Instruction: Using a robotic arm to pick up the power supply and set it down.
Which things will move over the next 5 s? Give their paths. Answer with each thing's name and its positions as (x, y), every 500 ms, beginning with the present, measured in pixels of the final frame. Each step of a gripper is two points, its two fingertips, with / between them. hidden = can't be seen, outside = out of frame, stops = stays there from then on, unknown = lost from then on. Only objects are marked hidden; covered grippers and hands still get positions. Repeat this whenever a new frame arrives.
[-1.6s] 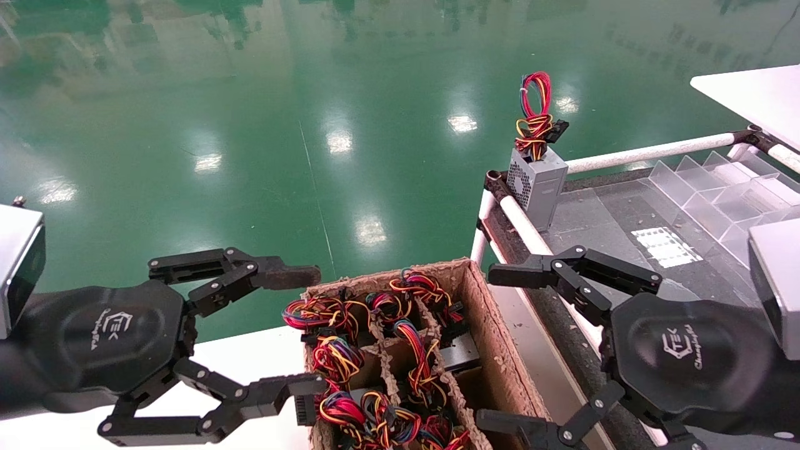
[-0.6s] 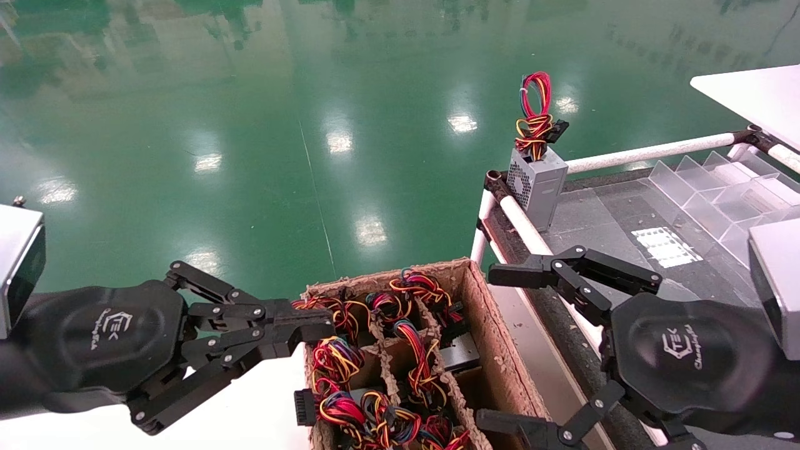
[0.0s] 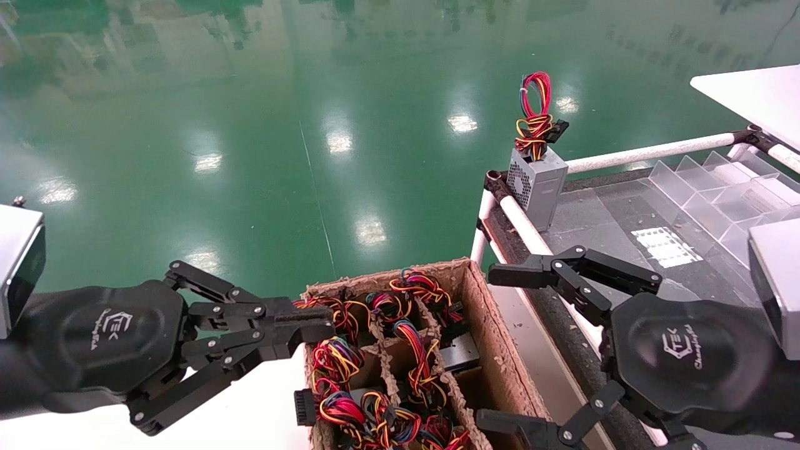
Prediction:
grey power supply with coloured cables: (450, 335) (450, 335) (450, 335) (450, 335) (450, 335) (450, 335) (450, 335) (450, 334) (455, 307) (468, 241) (481, 161)
robot's left gripper: (289, 322)/(289, 315) (287, 333)/(288, 305) (276, 362)/(280, 282) (262, 383)/(270, 268) stops
robot's right gripper: (472, 413)/(477, 291) (464, 370)/(476, 275) (436, 311)/(459, 247) (401, 279)/(428, 236) (386, 282)/(410, 239) (382, 282)/(402, 242) (381, 284)/(393, 258) (383, 281)/(387, 272) (393, 260)/(396, 255) (430, 164)/(434, 159) outside

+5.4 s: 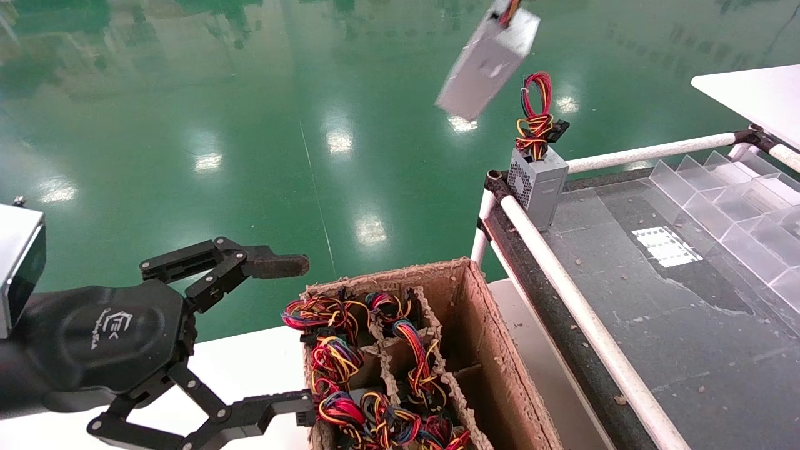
grey power supply with coloured cables: (491, 53) (620, 42) (664, 75) (647, 143) (605, 170) (588, 168) (577, 163) (571, 158) (571, 160) stops
robot's right gripper: outside outside outside (648, 30)/(653, 26) (598, 72)/(602, 68) (568, 72)/(572, 69) (543, 73)/(547, 69) (530, 68)/(534, 64) (530, 72)/(535, 68) (535, 56)/(548, 45) (550, 8)/outside

